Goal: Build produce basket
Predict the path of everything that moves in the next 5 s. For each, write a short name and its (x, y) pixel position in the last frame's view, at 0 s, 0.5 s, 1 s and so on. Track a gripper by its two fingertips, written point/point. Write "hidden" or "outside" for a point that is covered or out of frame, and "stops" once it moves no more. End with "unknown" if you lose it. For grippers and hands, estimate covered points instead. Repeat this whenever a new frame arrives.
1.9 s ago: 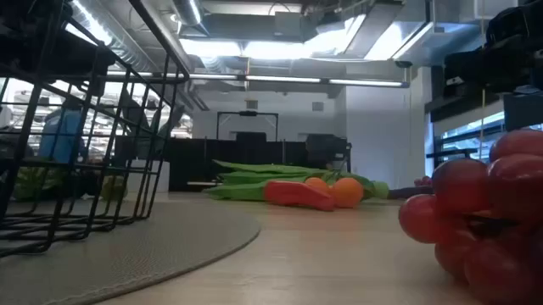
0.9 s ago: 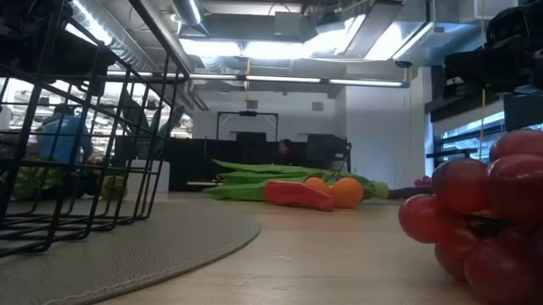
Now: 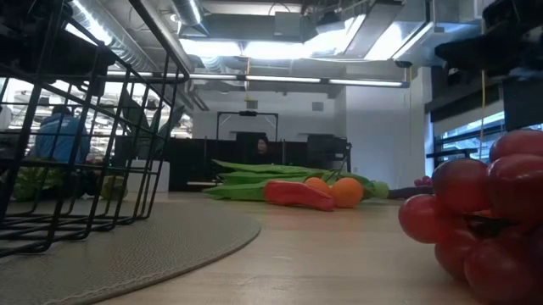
robot's left gripper: (113, 66)/(113, 66) (113, 66)/(113, 66) (113, 66)/(113, 66) (115, 42)/(115, 42) outside (104, 20)/(104, 20) (101, 22)/(101, 22) (102, 19)/(102, 19) (108, 8)/(108, 8) (117, 10)/(117, 10) (110, 30)/(110, 30)
robot's right gripper: (435, 52)/(435, 52) (400, 47)/(400, 47) (371, 53)/(371, 53) (358, 59)/(358, 59) (354, 58)/(354, 58) (344, 66)/(344, 66) (337, 73)/(337, 78) (339, 63)/(336, 71) (320, 76)/(320, 83) (311, 105)/(312, 109) (313, 94)/(313, 98)

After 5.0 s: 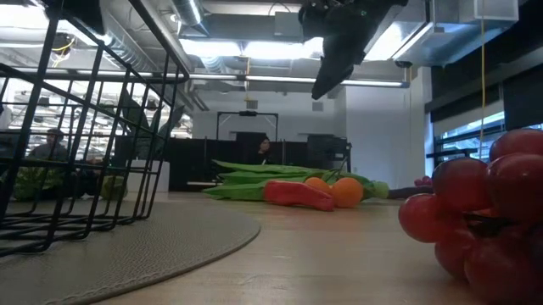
robot's left gripper: (110, 30)/(110, 30) (93, 57)/(94, 55) (97, 61)/(100, 58) stops
robot's right gripper: (313, 94)/(313, 98) (316, 93)/(315, 97) (314, 92)/(316, 101) (276, 137)/(283, 144) (276, 172)/(283, 176) (275, 181)/(283, 184) (274, 190)/(279, 193) (277, 190)/(277, 190) (272, 150)/(272, 150) (269, 143)/(274, 147) (272, 169)/(284, 175)

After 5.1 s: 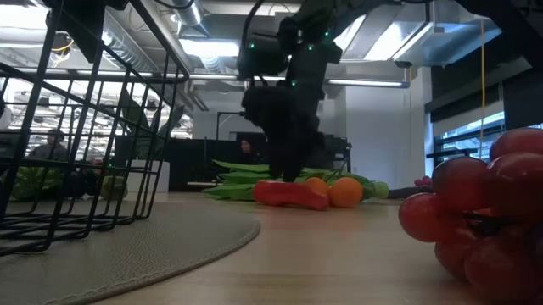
red pepper: (290, 194) (295, 194) (282, 168) (235, 90) (184, 7) hidden (45, 44) (64, 84) (70, 94) (71, 96) (30, 185)
robot's left gripper: (98, 62)/(100, 59) (98, 62)/(100, 59) (98, 62)/(100, 59) (100, 61)/(100, 59) (104, 36)/(100, 32) (92, 3)/outside outside outside outside outside outside
robot's right gripper: (272, 178)/(284, 184) (277, 205)/(288, 206) (267, 185)/(271, 187) (220, 89)/(225, 94) outside/(169, 6) outside (9, 31)/(29, 46) (38, 86)/(56, 96) (39, 86)/(66, 102) (42, 88)/(69, 104) (32, 84)/(75, 107)

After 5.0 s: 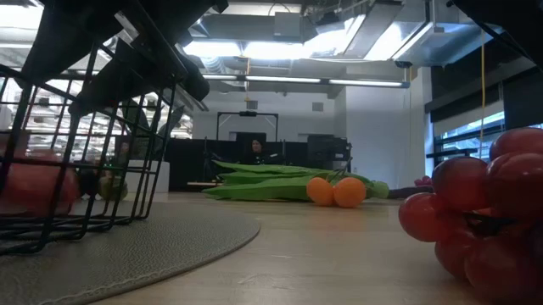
red pepper: (30, 185) (8, 194) (0, 197) stops
robot's left gripper: outside outside outside (94, 6)/outside (116, 31)/(119, 25) (96, 67)/(104, 65) (94, 72)/(101, 70) (94, 72)/(101, 70) stops
robot's right gripper: (32, 84)/(75, 107) (24, 35)/(71, 73) outside/(126, 2) (192, 52)/(212, 68) (208, 75)/(219, 87) (237, 93)/(244, 102) (296, 113)/(304, 117) (331, 138)/(336, 141) (410, 111)/(420, 111) (469, 163)/(481, 158) (477, 199)/(490, 193)

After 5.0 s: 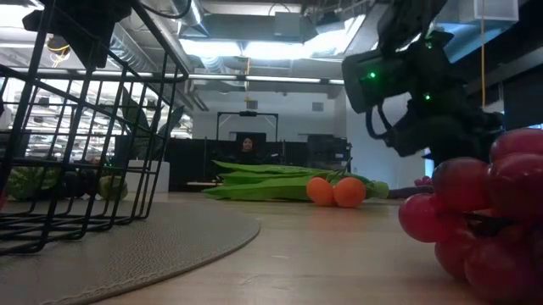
orange carrot: (485, 206) (485, 206) hidden hidden hidden (226, 7) (150, 9) (104, 91) (92, 137) (91, 137) (90, 133)
robot's left gripper: (98, 71)/(105, 69) (98, 71)/(105, 69) (98, 71)/(104, 69) (98, 71)/(104, 69) (97, 71)/(100, 69) (108, 57)/(108, 52) (100, 38)/(99, 32) (96, 36)/(94, 28) stops
robot's right gripper: (479, 201)/(492, 194) (478, 216)/(488, 211) (461, 214)/(461, 214) (402, 169)/(402, 169) (313, 55)/(313, 55) outside outside (97, 34)/(97, 34) (88, 66)/(88, 66) (89, 68)/(91, 70) (75, 45)/(77, 47)

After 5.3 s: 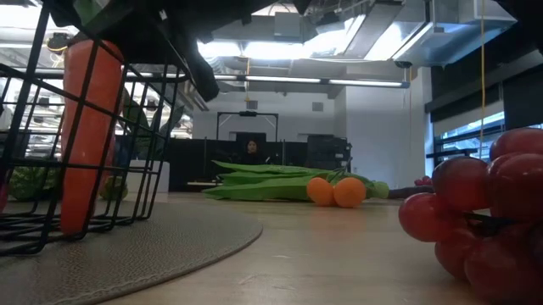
orange carrot: (89, 131) (84, 126) (81, 126) (77, 135) (65, 155) (53, 176) (57, 197) stops
robot's left gripper: (96, 36)/(94, 29) (96, 36)/(94, 29) (96, 36)/(94, 29) (96, 36)/(94, 29) (96, 36)/(94, 29) (91, 40)/(89, 33) (91, 50)/(95, 45) (97, 70)/(103, 67) (101, 88)/(111, 88) (112, 109)/(123, 110) (123, 113)/(133, 113)
robot's right gripper: (76, 46)/(82, 54) (71, 26)/(81, 39) (73, 30)/(83, 42) (75, 30)/(91, 54) (109, 37)/(122, 56) (145, 36)/(156, 50) (177, 45)/(186, 57) (198, 73)/(205, 81) (247, 113)/(251, 118) (314, 134)/(315, 136) (306, 82)/(303, 90)

